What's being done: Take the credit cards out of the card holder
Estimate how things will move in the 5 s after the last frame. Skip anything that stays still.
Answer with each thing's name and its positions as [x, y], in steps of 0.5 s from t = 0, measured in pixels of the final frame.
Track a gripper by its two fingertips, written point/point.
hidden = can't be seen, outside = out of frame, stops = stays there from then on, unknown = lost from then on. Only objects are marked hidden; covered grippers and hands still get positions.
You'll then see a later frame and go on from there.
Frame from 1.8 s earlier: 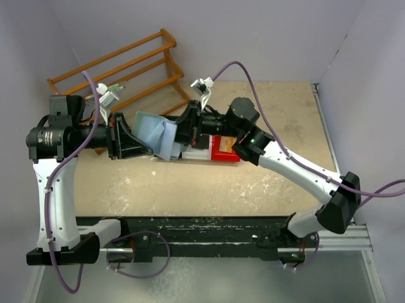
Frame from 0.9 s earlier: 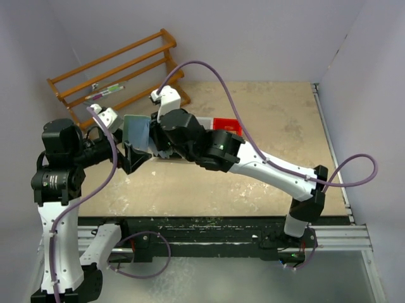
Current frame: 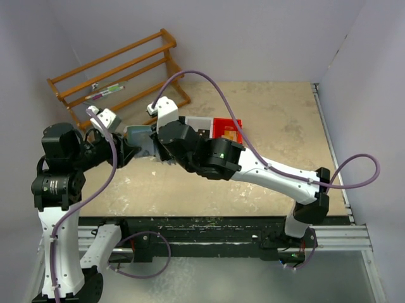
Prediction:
green card holder with blue sleeves: [151, 143] [154, 144] [155, 150] [156, 149] [159, 147] [161, 151] [165, 153] [159, 147] [158, 145] [160, 147] [162, 149]
silver printed credit card: [143, 145] [147, 144] [143, 152] [144, 152] [149, 148] [149, 153] [152, 155] [149, 150] [148, 148] [150, 149] [152, 151]
robot's left gripper: [134, 142]/[141, 147] [140, 142]/[150, 150] [151, 149]/[153, 153] [150, 151]/[152, 153] [149, 147]/[151, 149] [154, 149]/[154, 149] [156, 152]/[156, 152] [152, 146]/[152, 146] [152, 145]/[152, 145] [155, 146]/[155, 146] [156, 147]/[156, 148]
robot's right gripper: [153, 138]/[154, 138] [155, 140]/[156, 139] [154, 144]/[154, 144] [155, 143]/[155, 143] [161, 141]/[161, 141] [161, 145]/[161, 145] [175, 148]/[178, 140] [194, 121]/[199, 111] [157, 152]/[160, 147] [161, 147]/[161, 144] [159, 145]/[159, 145]

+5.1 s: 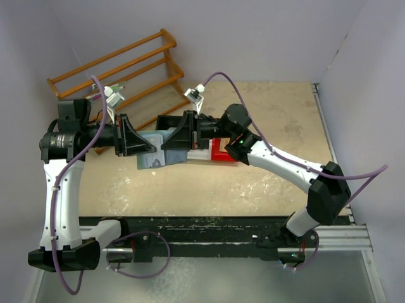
green card holder with blue sleeves: [162, 149] [162, 152] [163, 153] [161, 151] [153, 145] [144, 140] [138, 138] [139, 137] [142, 137] [151, 142] [160, 145]
silver printed credit card: [152, 151] [156, 154] [162, 154] [162, 154] [176, 143] [182, 135] [173, 136] [171, 137] [171, 138] [171, 138] hidden
robot's left gripper: [156, 147]/[156, 148] [157, 151]/[157, 151] [157, 151]/[157, 151] [157, 149]/[157, 149] [153, 145]/[153, 145] [135, 132]/[135, 132] [132, 136]/[132, 136] [131, 132]/[131, 132] [132, 131]/[132, 131] [146, 141]/[146, 141] [153, 143]/[153, 143]
robot's right gripper: [160, 146]/[160, 146] [162, 149]/[162, 149] [170, 149]/[170, 149] [168, 151]/[166, 149] [172, 148]/[172, 148] [182, 125]/[182, 125] [172, 135]/[172, 135] [164, 126]/[167, 126] [164, 121]/[172, 121] [178, 154]/[181, 145] [184, 151]/[185, 141]

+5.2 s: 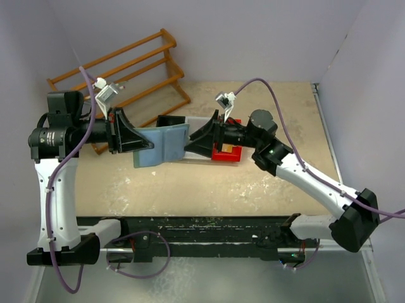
green card holder with blue sleeves: [161, 145] [163, 148] [163, 149] [164, 148] [164, 150] [164, 150] [163, 150] [164, 152] [164, 152] [164, 153] [161, 152]
robot's right gripper: [184, 146]/[187, 137] [185, 147]/[185, 138] [191, 164]/[185, 153] [194, 163]/[188, 155] [188, 164]/[185, 160] [189, 164]/[187, 162] [178, 154]/[176, 150] [185, 164]/[182, 159] [188, 159]/[186, 156] [188, 160]/[186, 158] [182, 155]/[182, 154]

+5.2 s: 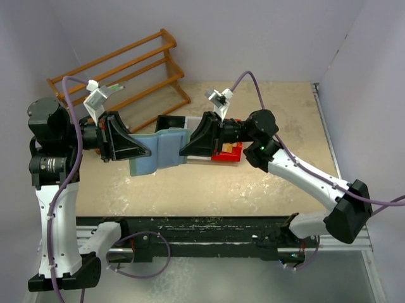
green card holder with blue sleeves: [159, 151] [160, 151] [161, 150] [161, 150] [161, 150] [167, 142] [166, 147] [164, 152] stops
silver card with black stripe: hidden hidden hidden [150, 155] hidden [160, 144] [157, 150] [152, 155] stops
robot's left gripper: [151, 151]/[151, 151] [151, 150]/[151, 150] [152, 148]/[152, 148] [152, 147]/[152, 147] [154, 145]/[153, 149] [135, 132]/[148, 143] [144, 142]/[155, 152] [153, 149]/[157, 157] [156, 157]/[156, 157] stops
robot's right gripper: [179, 153]/[178, 151] [179, 157]/[177, 154] [171, 159]/[169, 154] [167, 141]/[169, 136] [168, 143]/[168, 143] [174, 133]/[174, 133] [173, 141]/[173, 141] [167, 146]/[168, 146] [171, 145]/[171, 145] [182, 145]/[186, 138] [180, 147]/[187, 132]

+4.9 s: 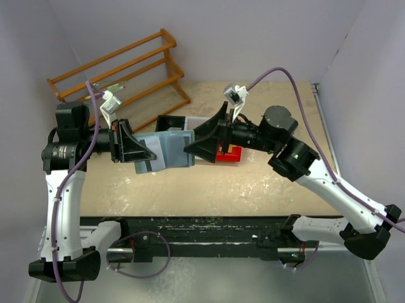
green card holder with blue sleeves: [165, 151] [165, 151] [166, 155] [168, 156] [161, 150] [158, 145] [158, 143] [160, 144] [161, 146] [161, 148] [161, 149]
robot's right gripper: [184, 146]/[191, 131] [171, 147]/[173, 141] [172, 151]/[172, 150] [173, 150]/[173, 150] [188, 130]/[194, 125] [167, 138]/[171, 134] [163, 140]/[164, 138] [160, 144]/[161, 143] [159, 149]/[159, 148] [161, 153]/[161, 153] [163, 155]/[163, 155]

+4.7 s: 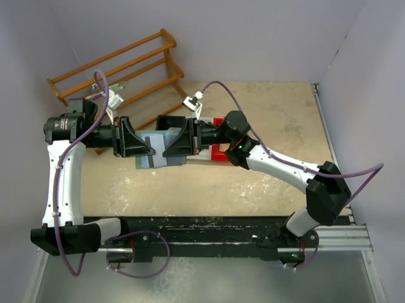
green card holder with blue sleeves: [161, 149] [161, 149] [161, 149] [160, 148] [154, 141] [144, 140] [148, 145] [155, 148] [160, 147] stops
silver card with black stripe: [154, 151] [157, 152] [160, 152] [166, 151] [187, 142] [178, 131] [172, 135] [171, 138] [171, 138] hidden hidden
robot's left gripper: [155, 150]/[155, 151] [155, 150]/[155, 151] [155, 150]/[155, 150] [154, 148]/[154, 149] [151, 142]/[151, 142] [139, 140]/[140, 140] [145, 148]/[146, 148] [149, 149]/[149, 150] [151, 145]/[151, 146] stops
robot's right gripper: [162, 154]/[162, 154] [165, 156]/[165, 156] [167, 156]/[167, 156] [172, 156]/[172, 156] [194, 149]/[194, 149] [177, 130]/[177, 130] [171, 132]/[171, 132] [172, 130]/[178, 131] [191, 158]/[189, 148] [189, 162]/[185, 155] [184, 149]/[183, 147]

